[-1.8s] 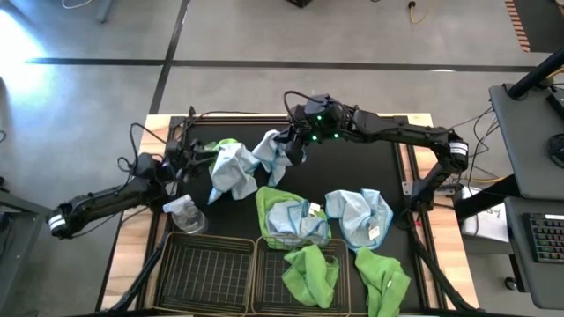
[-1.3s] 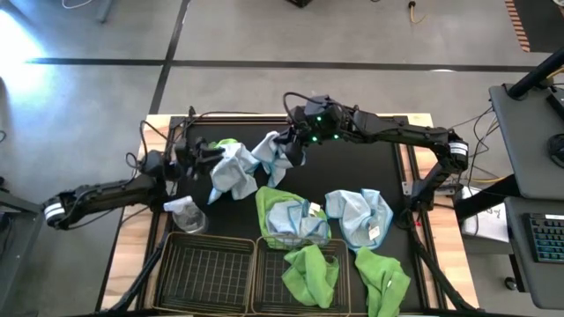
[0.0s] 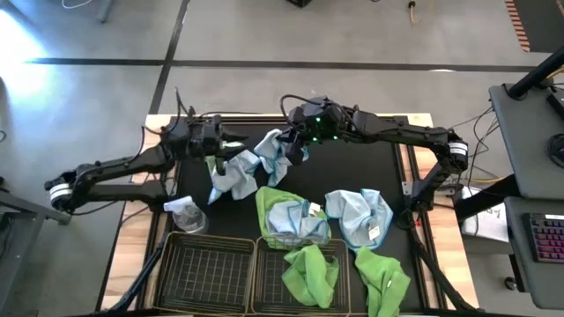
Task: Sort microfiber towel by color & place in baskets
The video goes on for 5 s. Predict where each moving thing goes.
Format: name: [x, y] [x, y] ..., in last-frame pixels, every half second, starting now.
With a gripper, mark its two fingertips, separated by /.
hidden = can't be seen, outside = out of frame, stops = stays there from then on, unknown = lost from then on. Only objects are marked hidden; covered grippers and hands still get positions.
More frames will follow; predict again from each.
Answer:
light blue microfiber towel: [278, 154] [279, 155] [281, 156] [281, 156] [281, 157] [280, 157] [277, 156] [269, 154] [255, 161] [236, 192] [217, 235]
left gripper: [244, 149]/[249, 137] [257, 148]/[262, 135] [271, 147]/[275, 133] [271, 146]/[274, 136] [272, 146]/[273, 138] [273, 145]/[273, 140] [271, 144]/[271, 141] [258, 142]/[258, 139] [240, 148]/[241, 145] [214, 178]/[215, 176] [193, 219]/[196, 217]
right gripper: [276, 137]/[277, 139] [275, 137]/[276, 140] [274, 138]/[275, 141] [274, 138]/[275, 141] [274, 138]/[275, 141] [277, 135]/[279, 144] [282, 131]/[285, 149] [289, 132]/[293, 148] [293, 133]/[297, 148] stops

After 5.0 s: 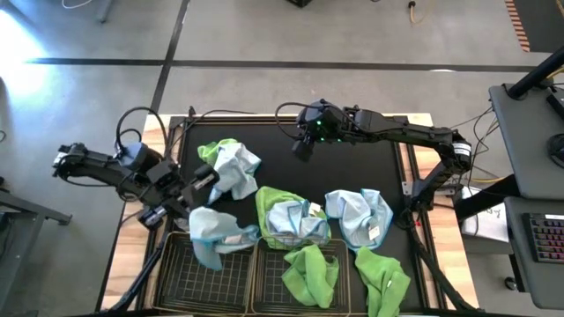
light blue microfiber towel: [217, 235] [204, 262] [244, 248] [232, 257] [220, 267] [210, 274] stops
left gripper: [193, 219]/[196, 217] [179, 246]/[182, 244] [233, 220]/[234, 217] [220, 236]/[222, 233] [207, 251]/[209, 248] [198, 263]/[199, 259] [202, 260]/[203, 256] [205, 263]/[207, 260] [203, 274]/[221, 260] [202, 268]/[221, 257] [201, 222]/[216, 211]

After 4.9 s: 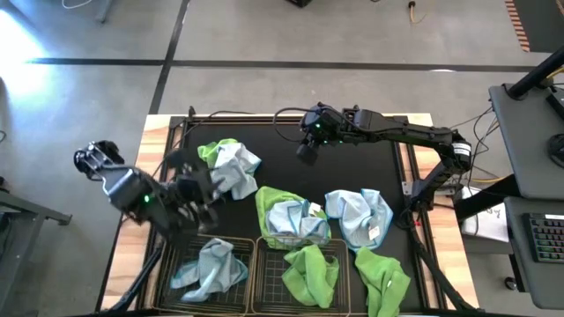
left gripper: [204, 233]/[219, 224] [190, 174]/[202, 161] [185, 141]/[192, 127] [186, 151]/[191, 138] [190, 167]/[197, 154] [193, 177]/[201, 163] [198, 185]/[205, 170] [208, 190]/[214, 173] [218, 190]/[223, 173] [219, 186]/[221, 169] [221, 184]/[222, 167]

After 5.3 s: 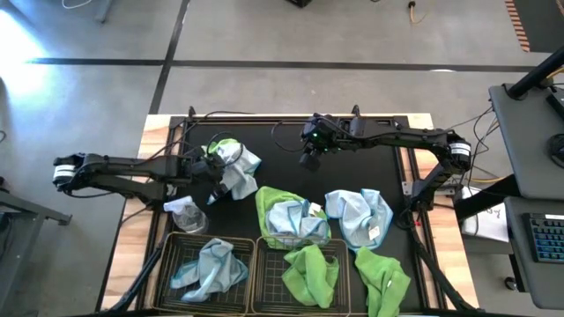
light blue microfiber towel: [234, 172] [234, 170] [234, 170] [235, 167] [237, 163] [230, 155] [229, 173] [229, 217] [207, 263] [204, 264] [200, 268]
left gripper: [224, 184]/[224, 167] [223, 177]/[223, 170] [223, 175]/[223, 171] [224, 162]/[224, 159] [225, 147]/[226, 144] [217, 136]/[218, 133] [211, 155]/[213, 152] [202, 198]/[204, 196] [179, 247]/[182, 245] [180, 255]/[182, 253] [170, 257]/[172, 255]

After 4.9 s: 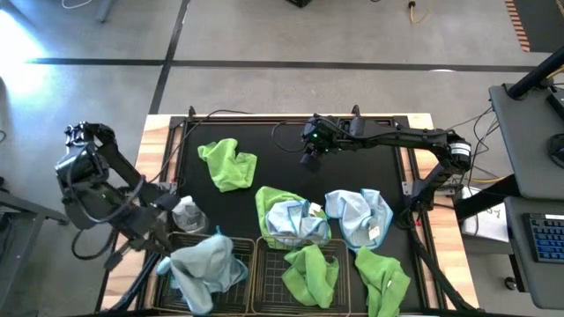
light blue microfiber towel: [200, 268] [202, 270] [209, 271] [210, 267] [211, 262] [207, 267] [205, 276] stops
left gripper: [169, 256]/[172, 254] [172, 262]/[175, 260] [181, 259]/[183, 256] [184, 255]/[187, 252] [188, 251]/[190, 247] [183, 258]/[196, 241] [192, 234]/[205, 221] [189, 214]/[200, 201] [185, 195]/[192, 182] [181, 169]/[184, 157] [179, 149]/[181, 139]

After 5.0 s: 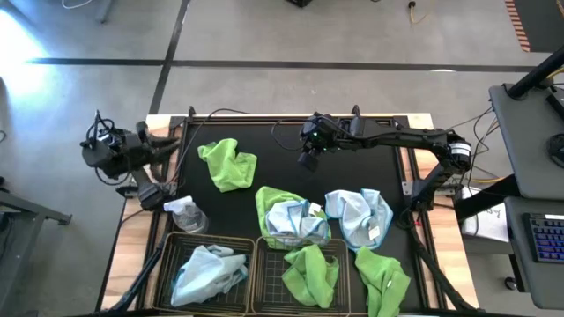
left gripper: [179, 148]/[181, 138] [182, 151]/[183, 142] [185, 172]/[188, 164] [188, 197]/[191, 189] [187, 203]/[191, 196] [191, 207]/[194, 201] [195, 217]/[199, 213] [198, 222]/[202, 218] [194, 226]/[198, 222] [176, 237]/[179, 233] [157, 237]/[161, 233]

